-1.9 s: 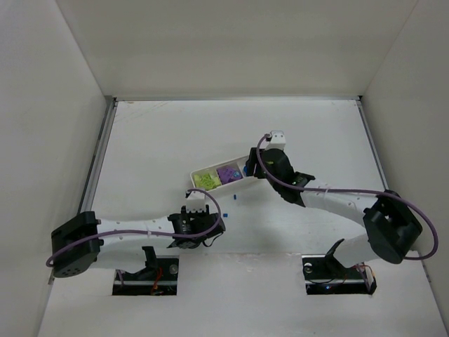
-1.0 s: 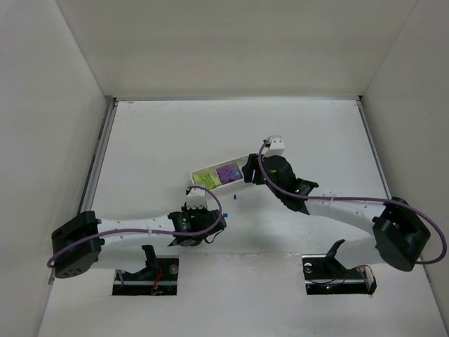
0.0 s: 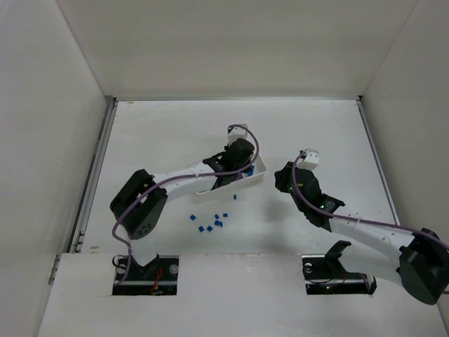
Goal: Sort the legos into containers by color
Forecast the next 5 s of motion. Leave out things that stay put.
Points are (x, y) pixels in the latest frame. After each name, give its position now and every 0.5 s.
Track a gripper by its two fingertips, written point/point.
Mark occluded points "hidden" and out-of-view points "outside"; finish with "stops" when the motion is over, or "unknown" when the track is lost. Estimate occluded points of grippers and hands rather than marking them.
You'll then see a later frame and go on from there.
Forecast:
robot's left gripper: (244, 161)/(249, 161) (240, 160)/(248, 160) (192, 197)/(201, 195) (187, 213)/(199, 212) (190, 215)/(199, 214) (192, 212)/(198, 211) (184, 201)/(189, 200) (179, 192)/(183, 189) (178, 190)/(183, 188) (184, 184)/(189, 182) (209, 173)/(215, 172)
robot's right gripper: (276, 173)/(280, 173) (274, 173)/(280, 174) (265, 179)/(271, 180) (263, 180)/(269, 180) (260, 181)/(266, 181) (245, 193)/(253, 191) (205, 229)/(213, 221) (196, 231)/(203, 224) (198, 228)/(202, 225) (210, 199)/(213, 197) (251, 159)/(257, 159)

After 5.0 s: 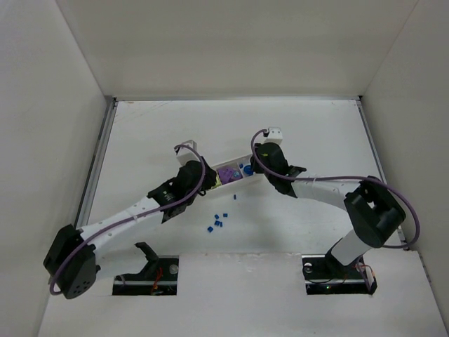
robot's left gripper: (210, 173)/(215, 172) (238, 162)/(243, 162) (248, 161)/(258, 161) (224, 175)/(230, 175) (200, 210)/(207, 209) (199, 219)/(206, 219) (202, 226)/(209, 227) (206, 228)/(214, 230) (209, 226)/(217, 228) stops
robot's right gripper: (251, 159)/(257, 159) (262, 161)/(271, 162) (267, 178)/(275, 179) (238, 213)/(241, 212) (217, 226)/(224, 222) (220, 223)/(225, 221) (222, 221)/(224, 220) (242, 188)/(243, 188) (258, 162)/(260, 162) (252, 161)/(259, 162) (257, 164)/(265, 164)

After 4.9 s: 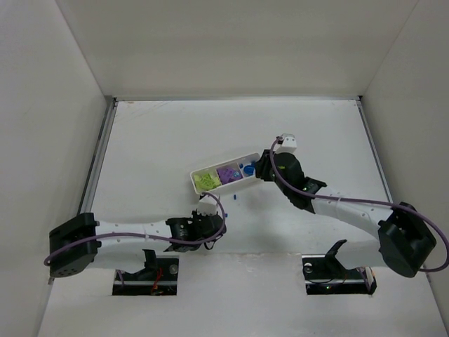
robot's left gripper: (209, 226)/(214, 228) (231, 187)/(236, 188) (248, 161)/(255, 161) (238, 171)/(244, 171) (214, 220)/(222, 222) (214, 223)/(222, 225) (214, 220)/(218, 222) (199, 200)/(203, 200) (195, 197)/(199, 196) (195, 197)/(200, 196) (196, 193)/(201, 192)
robot's right gripper: (255, 164)/(264, 164) (274, 168)/(280, 169) (276, 172)/(284, 174) (276, 175)/(280, 176) (266, 180)/(272, 180) (260, 182)/(266, 182) (243, 191)/(251, 190) (223, 210)/(232, 207) (223, 213)/(230, 211) (222, 214)/(227, 213) (226, 210)/(228, 209)

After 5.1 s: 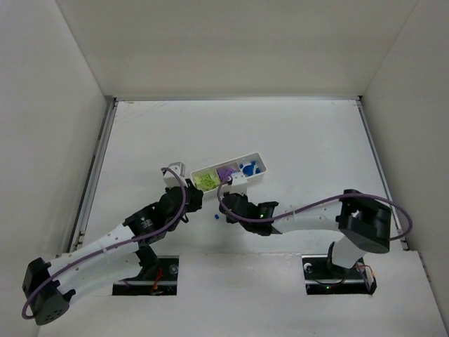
robot's left gripper: (197, 192)/(201, 192) (215, 181)/(219, 181) (237, 172)/(242, 172) (251, 160)/(257, 161) (240, 162)/(248, 162) (208, 197)/(216, 197) (204, 201)/(211, 202) (208, 211)/(218, 213) (211, 215)/(221, 217) (213, 215)/(223, 218) (214, 213)/(222, 215)
robot's right gripper: (226, 208)/(229, 207) (252, 166)/(256, 166) (257, 161)/(265, 162) (275, 177)/(281, 178) (256, 190)/(260, 190) (234, 195)/(239, 195) (233, 197)/(238, 197) (237, 198)/(238, 198) (254, 168)/(255, 168) (250, 162)/(257, 162) (250, 159)/(258, 160)

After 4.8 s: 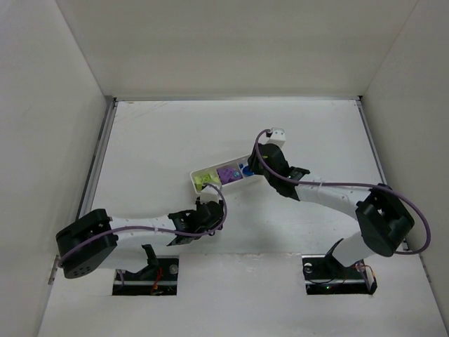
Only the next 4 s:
robot's left gripper: (213, 214)/(222, 216) (214, 214)/(221, 215) (214, 214)/(220, 216) (213, 215)/(218, 217) (239, 186)/(243, 188) (249, 162)/(258, 164) (232, 155)/(258, 158) (169, 172)/(194, 164) (134, 202)/(155, 183)
robot's right gripper: (249, 159)/(257, 160) (252, 162)/(259, 163) (254, 160)/(262, 161) (256, 158)/(265, 159) (281, 162)/(295, 165) (285, 159)/(298, 164) (286, 159)/(297, 163) (292, 161)/(293, 161) (287, 161)/(302, 167)

